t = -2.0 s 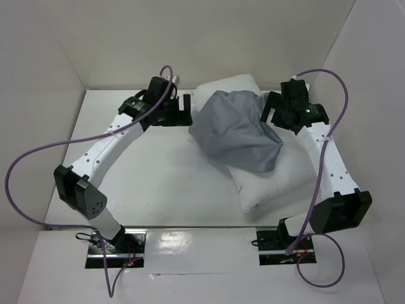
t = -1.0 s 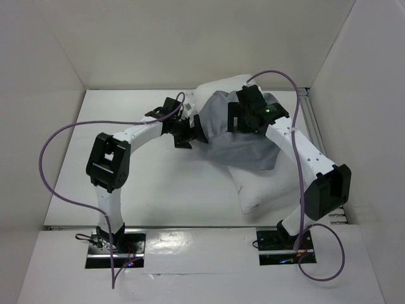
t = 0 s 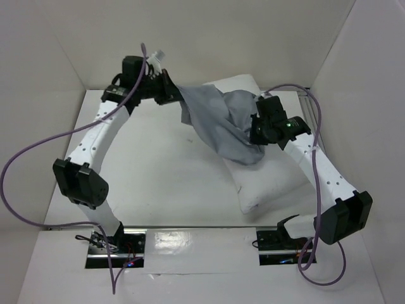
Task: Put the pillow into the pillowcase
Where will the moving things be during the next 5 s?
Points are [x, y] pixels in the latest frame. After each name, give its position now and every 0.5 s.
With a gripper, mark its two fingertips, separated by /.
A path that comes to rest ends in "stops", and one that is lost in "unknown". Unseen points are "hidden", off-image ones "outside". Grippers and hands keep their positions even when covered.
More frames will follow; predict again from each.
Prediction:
grey pillowcase: [223, 120] [149, 101] [134, 118] [158, 138] [170, 147] [170, 147] [169, 146] [166, 136] [164, 108] [191, 117] [162, 126]
white pillow: [254, 143] [254, 143] [254, 143] [254, 143] [258, 137] [271, 131] [282, 132] stops
robot's left gripper: [185, 98]/[185, 98] [90, 44]/[90, 44] [113, 71]/[113, 71] [141, 118]/[154, 112] [132, 168]/[142, 162] [127, 181]/[141, 172] [140, 179]/[140, 179] [132, 148]/[132, 148] [91, 90]/[91, 90] [91, 71]/[91, 71] [85, 26]/[85, 26]
robot's right gripper: [251, 140]/[251, 140] [178, 101]/[178, 101] [166, 85]/[166, 85] [205, 97]/[221, 99] [226, 138]/[229, 138] [249, 121]/[252, 121] [195, 153]/[212, 148] [197, 153]/[197, 153] [232, 84]/[232, 84] [272, 73]/[272, 73] [230, 47]/[230, 47]

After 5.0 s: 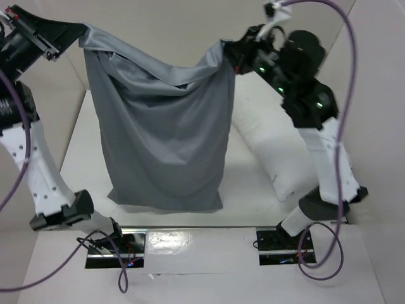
grey pillowcase: [161, 127] [145, 91] [137, 75] [139, 117] [148, 135] [153, 146] [151, 139] [147, 132] [145, 132] stops
robot's left gripper: [84, 25]/[84, 25] [58, 13]/[58, 13] [48, 37]/[48, 37] [113, 136]/[119, 122] [113, 155]/[120, 143] [124, 155]/[125, 154] [123, 137]/[125, 135] [130, 127]/[141, 121] [176, 161]/[193, 168] [173, 155]/[185, 161] [178, 147]/[178, 147]
robot's right gripper: [224, 45]/[224, 45] [193, 11]/[193, 11] [194, 36]/[194, 36] [191, 124]/[192, 124] [208, 139]/[216, 138] [214, 163]/[214, 163] [199, 146]/[199, 146] [190, 126]/[206, 124] [238, 125]/[257, 128] [241, 128]/[260, 131] [241, 127]/[260, 130]

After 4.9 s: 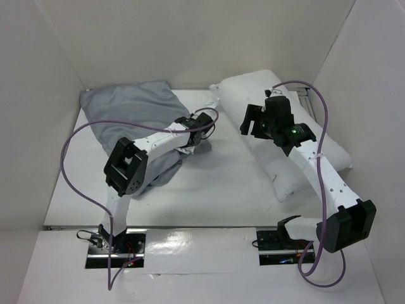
grey pillowcase: [144, 130] [143, 130] [141, 129] [140, 129] [139, 129] [141, 129] [150, 136] [151, 136] [151, 136] [146, 132] [146, 130]
white pillow: [282, 132] [282, 132] [282, 132] [282, 132] [282, 132] [282, 132] [282, 132] [282, 132] [281, 132] [255, 157] [251, 165]
robot's left gripper: [179, 151]/[179, 151] [175, 125]/[175, 125] [163, 113]/[163, 113] [147, 108]/[147, 108] [149, 108]/[149, 108] [149, 109]/[149, 109] [167, 118]/[167, 118] [167, 115]/[167, 115] [164, 113]/[164, 113] [153, 107]/[153, 107] [153, 109]/[153, 109]
robot's right gripper: [241, 128]/[260, 131] [237, 128]/[259, 128] [254, 136]/[254, 136] [230, 146]/[247, 144] [172, 147]/[189, 138] [187, 138]/[187, 138] [208, 151]/[218, 150] [238, 108]/[261, 111] [254, 109]/[254, 109] [243, 146]/[243, 146] [209, 137]/[233, 136]

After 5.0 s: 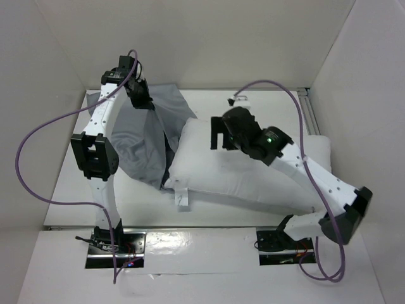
white pillow: [251, 165] [252, 168] [250, 176] [246, 183] [244, 179] [247, 172] [249, 171] [249, 170] [249, 166] stops
robot's left gripper: [153, 108]/[153, 108] [150, 109]/[150, 109] [147, 108]/[147, 108] [147, 107]/[147, 107] [147, 115]/[147, 115] [154, 121]/[154, 121] [167, 120]/[167, 120] [171, 128]/[171, 128] [164, 127]/[183, 127] [155, 152]/[171, 149] [159, 150]/[170, 146]
robot's right gripper: [213, 141]/[237, 139] [199, 147]/[199, 147] [211, 156]/[211, 156] [196, 180]/[196, 180] [192, 166]/[192, 166] [204, 145]/[204, 145] [203, 154]/[203, 154] [198, 144]/[198, 144] [197, 140]/[212, 138] [198, 139]/[219, 135] [179, 167]/[197, 157]

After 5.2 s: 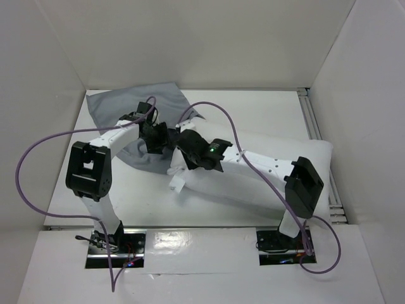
white pillow: [252, 166] [256, 165] [256, 165] [257, 165] [257, 164] [253, 163] [247, 161] [244, 160] stops
robot's left gripper: [162, 153]/[173, 149] [165, 141]/[175, 138] [168, 137]/[177, 135] [173, 136]/[173, 136] [162, 128]/[162, 128] [162, 139]/[162, 139] [168, 142]/[168, 142] [165, 152]/[178, 153] [162, 123]/[176, 122] [170, 118]/[184, 118] [181, 118]/[181, 118]
robot's right gripper: [191, 160]/[191, 160] [200, 152]/[200, 152] [201, 152]/[201, 152] [202, 151]/[202, 151] [200, 142]/[200, 142] [194, 143]/[194, 143] [185, 134]/[185, 134] [179, 141]/[179, 141] [170, 139]/[184, 139] [204, 130]/[227, 132] [234, 134]/[247, 136]

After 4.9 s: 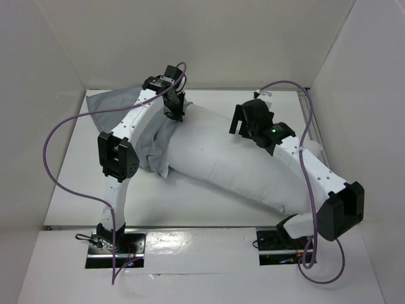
grey pillowcase: [139, 123] [143, 123] [153, 126] [153, 126] [146, 128] [144, 137] [137, 135] [133, 136] [131, 138] [130, 139] [133, 134]
white pillow: [241, 160] [241, 161] [253, 168] [253, 168] [241, 169] [235, 166] [231, 170] [228, 172] [225, 172] [223, 172] [222, 173]
robot's left gripper: [180, 121]/[181, 121] [199, 121]/[199, 121] [218, 120]/[218, 120] [216, 124]/[216, 124] [209, 128]/[209, 128] [204, 144]/[204, 144] [190, 124]/[200, 126] [173, 109]/[190, 108] [158, 107]/[175, 106] [166, 117]/[168, 117] [199, 110]/[199, 110]
robot's right gripper: [233, 127]/[254, 131] [232, 140]/[232, 140] [221, 138]/[221, 138] [254, 135]/[276, 141] [233, 143]/[233, 143] [229, 144]/[229, 144] [221, 150]/[221, 150] [218, 151]/[218, 151] stops

